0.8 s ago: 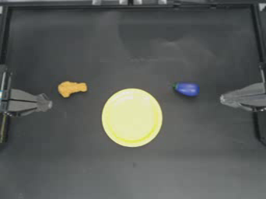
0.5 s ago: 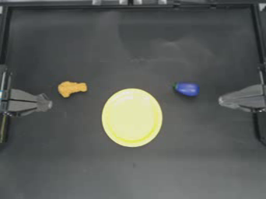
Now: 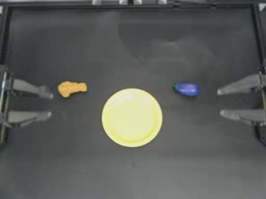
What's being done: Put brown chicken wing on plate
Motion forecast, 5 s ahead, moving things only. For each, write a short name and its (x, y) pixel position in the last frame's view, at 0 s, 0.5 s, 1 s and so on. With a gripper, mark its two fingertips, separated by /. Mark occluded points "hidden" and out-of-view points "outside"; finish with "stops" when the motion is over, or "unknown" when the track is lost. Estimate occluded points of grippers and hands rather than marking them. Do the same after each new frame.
brown chicken wing: (72, 88) (72, 88) (72, 88) (72, 88) (72, 88) (72, 88) (73, 87) (76, 85) (82, 85) (107, 99) (126, 110)
left gripper: (53, 96)/(51, 114) (54, 82)/(54, 109) (47, 59)/(54, 86) (52, 60)/(57, 84) (59, 67)/(63, 90) (66, 72)/(68, 94) (70, 75)/(72, 95) (73, 76)/(74, 92) (79, 79)/(80, 92) (104, 92)/(103, 106) (123, 102)/(120, 117)
right gripper: (217, 92)/(220, 113) (216, 87)/(220, 119) (215, 87)/(219, 120) (214, 88)/(218, 120) (213, 88)/(217, 120) (213, 88)/(217, 121) stops

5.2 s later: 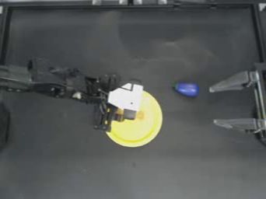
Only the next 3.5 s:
left gripper: (126, 105)/(123, 119) (130, 108)/(127, 122) (133, 104)/(129, 128) (134, 98)/(131, 122) (132, 87)/(129, 112) (123, 80)/(121, 107) (109, 80)/(108, 107) (97, 78)/(98, 107)

